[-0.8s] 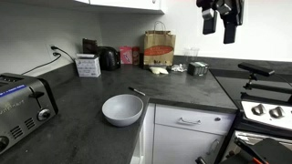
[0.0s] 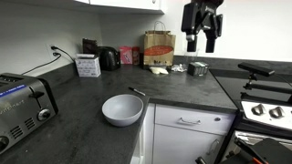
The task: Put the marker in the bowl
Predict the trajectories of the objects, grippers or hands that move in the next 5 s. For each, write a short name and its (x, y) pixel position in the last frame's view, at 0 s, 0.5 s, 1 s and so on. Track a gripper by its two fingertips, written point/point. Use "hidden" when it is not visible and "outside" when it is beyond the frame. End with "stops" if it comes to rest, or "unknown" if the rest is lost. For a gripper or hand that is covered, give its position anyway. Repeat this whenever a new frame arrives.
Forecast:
black and white marker: (137, 91) (137, 91) (137, 91) (137, 91) (137, 91) (137, 91) (137, 90) (134, 83) (130, 78) (121, 78) (115, 78)
gripper: (208, 53)/(192, 52) (170, 71)/(158, 75) (150, 76)/(140, 81) (139, 80)/(130, 85) (135, 86)/(128, 90) (135, 86)/(129, 90) (134, 88)/(132, 89) (129, 84)/(128, 85) (125, 75)/(124, 75) (115, 77)/(116, 77) (108, 73)/(110, 73)

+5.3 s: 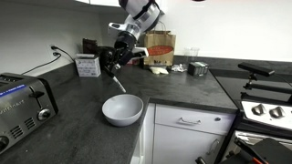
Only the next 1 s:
black and white marker: (115, 79) (123, 95) (125, 106)
gripper: (109, 75)/(111, 74) (117, 90)/(120, 90) (119, 95)/(125, 94)

